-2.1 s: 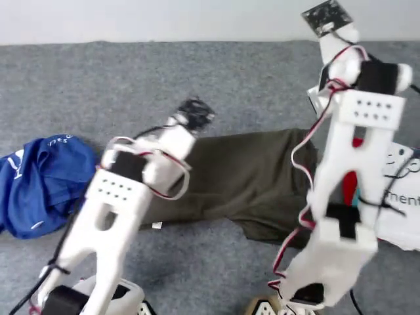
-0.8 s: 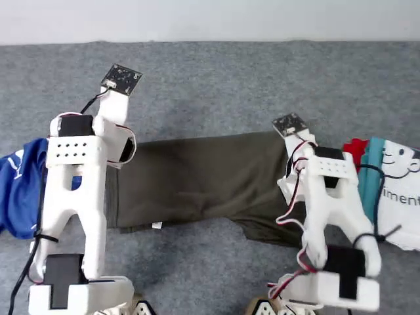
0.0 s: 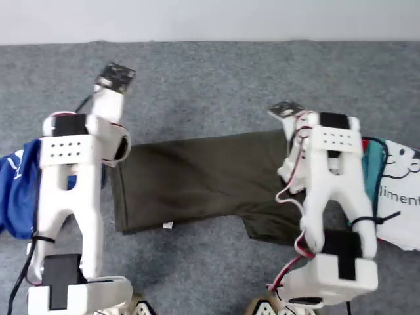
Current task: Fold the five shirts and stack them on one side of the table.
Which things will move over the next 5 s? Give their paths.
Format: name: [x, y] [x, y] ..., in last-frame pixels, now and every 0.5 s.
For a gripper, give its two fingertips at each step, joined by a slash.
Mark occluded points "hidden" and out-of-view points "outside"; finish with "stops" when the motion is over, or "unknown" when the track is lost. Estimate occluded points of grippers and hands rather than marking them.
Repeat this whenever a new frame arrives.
left gripper: [114, 163]/[123, 165] [92, 164]/[101, 166] [69, 165]/[79, 167] [73, 165]/[82, 167] [85, 165]/[95, 167] [134, 169]/[143, 173] [214, 189]/[223, 199] [253, 214]/[262, 233] [264, 224]/[274, 249] [275, 229]/[280, 240] [280, 208]/[284, 215]
right gripper: [295, 182]/[288, 186] [277, 204]/[270, 208] [258, 225]/[252, 230] [256, 212]/[249, 216] [270, 193]/[263, 197] [310, 195]/[301, 199] [344, 224]/[334, 225] [349, 244]/[339, 243] stops

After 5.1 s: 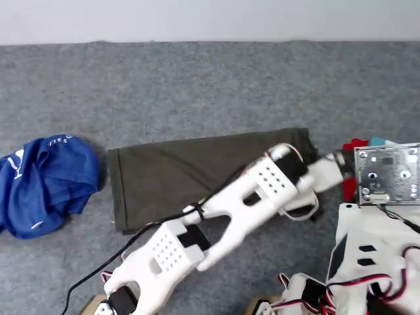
left gripper: [281, 202]/[285, 209] [268, 183]/[273, 190] [256, 165]/[261, 171] [250, 154]/[262, 165] [249, 165]/[257, 173] [226, 162]/[233, 167] [229, 163]/[236, 168] [232, 164]/[238, 169] [232, 172]/[238, 178] [219, 170]/[225, 175] [208, 153]/[217, 159]

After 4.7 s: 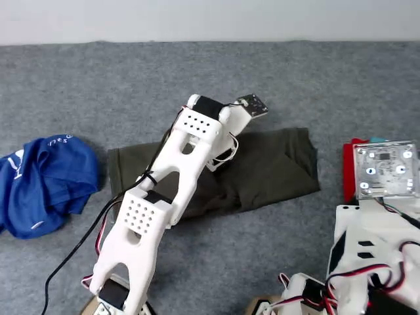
dark olive green shirt: [209, 177] [209, 177] [209, 177] [209, 177] [209, 177] [208, 176] [206, 172] [219, 169] [237, 168] [252, 168] [256, 168]
left gripper: [210, 165]/[217, 169] [207, 146]/[217, 152] [125, 164]/[148, 168] [109, 184]/[134, 186] [112, 193]/[137, 195] [118, 189]/[127, 190] [115, 176]/[122, 177] [146, 162]/[152, 165] [206, 154]/[212, 157] [248, 150]/[255, 156] [255, 145]/[267, 156]

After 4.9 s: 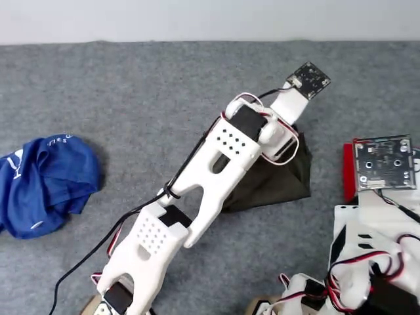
left gripper: [264, 148]/[276, 159] [219, 135]/[232, 142] [237, 149]/[248, 157] [255, 164]/[264, 172] [252, 174]/[260, 182] [166, 168]/[175, 173] [79, 161]/[89, 163] [62, 167]/[72, 168] stops
right gripper: [346, 242]/[336, 242] [346, 242]/[336, 242] [346, 242]/[336, 242] [346, 242]/[336, 242] [340, 239]/[330, 239] [309, 222]/[300, 224] [279, 205]/[270, 209] [294, 203]/[286, 208] [319, 192]/[311, 196] [315, 175]/[307, 179] [311, 159]/[303, 163]

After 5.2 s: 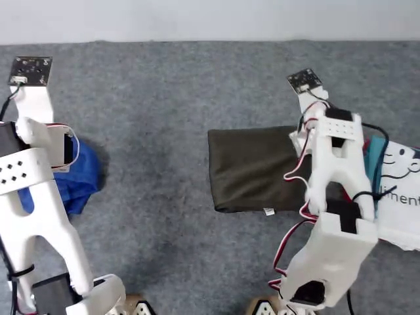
dark olive green shirt: [264, 169] [264, 169] [262, 170] [261, 170] [272, 161] [279, 154] [280, 153] [280, 153] [280, 153] [280, 153] [283, 153]
right gripper: [309, 152]/[301, 156] [304, 160]/[284, 165] [299, 180]/[277, 182] [289, 179]/[283, 180] [305, 151]/[301, 156] [314, 132]/[305, 140] [310, 136]/[295, 139] [296, 155]/[277, 149] [287, 169]/[264, 157] [280, 171]/[267, 163] [280, 171]/[274, 167]

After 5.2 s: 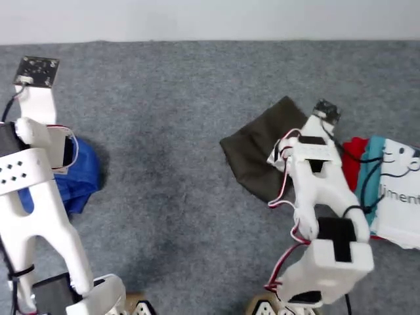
dark olive green shirt: [285, 153] [312, 156] [348, 163] [383, 171] [407, 176] [410, 174] [412, 173] hidden hidden hidden hidden
right gripper: [283, 171]/[276, 167] [314, 169]/[307, 167] [353, 179]/[346, 179] [391, 189]/[385, 190] [417, 197]/[410, 199] [411, 196]/[401, 200] [402, 196]/[391, 201] [391, 199]/[380, 204] [384, 199]/[375, 204] [389, 196]/[381, 201] [394, 194]/[385, 199]

